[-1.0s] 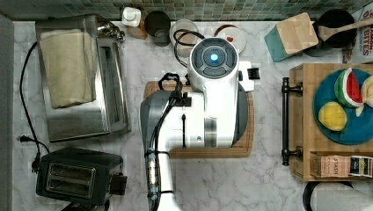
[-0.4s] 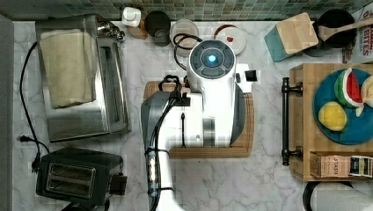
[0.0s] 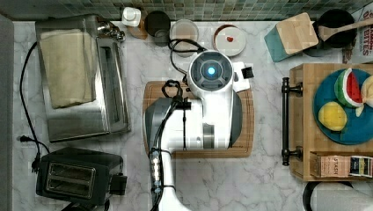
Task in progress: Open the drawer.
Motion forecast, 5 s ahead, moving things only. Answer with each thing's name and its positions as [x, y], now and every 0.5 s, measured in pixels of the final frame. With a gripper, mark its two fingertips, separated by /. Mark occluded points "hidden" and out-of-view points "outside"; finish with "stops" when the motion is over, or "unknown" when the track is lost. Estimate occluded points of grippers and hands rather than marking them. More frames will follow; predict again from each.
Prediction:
gripper: [221, 101]/[196, 87] [239, 106]/[212, 104] [273, 110]/[246, 105] [291, 108]/[263, 104] [293, 107]/[266, 106] [300, 114]/[273, 113] [297, 115]/[271, 113] [296, 109]/[270, 107] [292, 115]/[267, 112] stops

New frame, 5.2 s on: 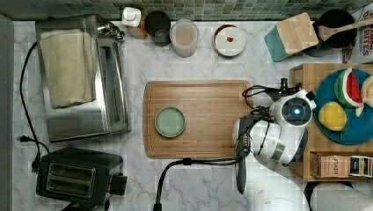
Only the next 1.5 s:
wooden drawer with black handle: [329, 121] [311, 121] [288, 121] [273, 121]
gripper: [289, 117]/[265, 112] [268, 116]/[245, 110] [241, 116]/[218, 110] [228, 116]/[205, 111]

